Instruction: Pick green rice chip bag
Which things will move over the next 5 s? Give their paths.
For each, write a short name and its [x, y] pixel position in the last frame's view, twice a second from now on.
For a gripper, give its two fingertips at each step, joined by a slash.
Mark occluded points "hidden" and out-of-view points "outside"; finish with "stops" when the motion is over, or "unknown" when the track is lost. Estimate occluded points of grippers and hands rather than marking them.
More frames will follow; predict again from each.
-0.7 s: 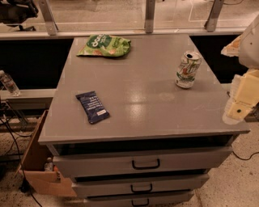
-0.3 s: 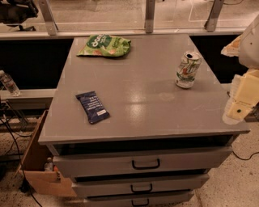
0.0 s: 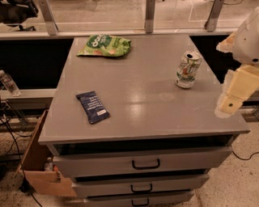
robot gripper: [223, 115]/[219, 112] [183, 91]/[179, 88] [155, 77]/[153, 74] [136, 70]/[135, 66] [123, 65]/[122, 62] [112, 62]/[112, 58] [106, 60]/[106, 55] [101, 58]/[102, 51] [99, 57]/[100, 49] [100, 56]/[101, 50] [102, 52]/[102, 48]

